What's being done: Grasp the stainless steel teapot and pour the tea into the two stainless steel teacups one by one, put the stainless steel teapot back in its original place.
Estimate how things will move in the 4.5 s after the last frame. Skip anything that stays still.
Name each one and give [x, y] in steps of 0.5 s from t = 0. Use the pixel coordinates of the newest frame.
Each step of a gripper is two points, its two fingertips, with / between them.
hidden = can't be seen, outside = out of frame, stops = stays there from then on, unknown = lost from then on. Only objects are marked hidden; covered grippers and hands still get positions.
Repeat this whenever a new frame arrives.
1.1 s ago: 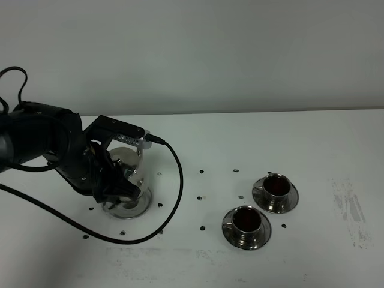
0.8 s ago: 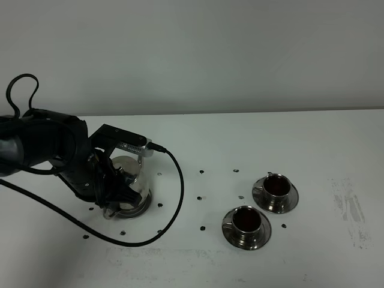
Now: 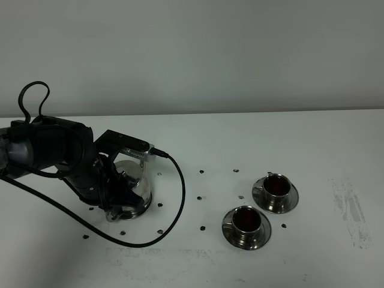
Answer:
black robot gripper: [110, 202]/[118, 205] [105, 200]/[121, 205] [98, 190]/[116, 196] [50, 150]/[71, 154] outside outside outside outside outside outside

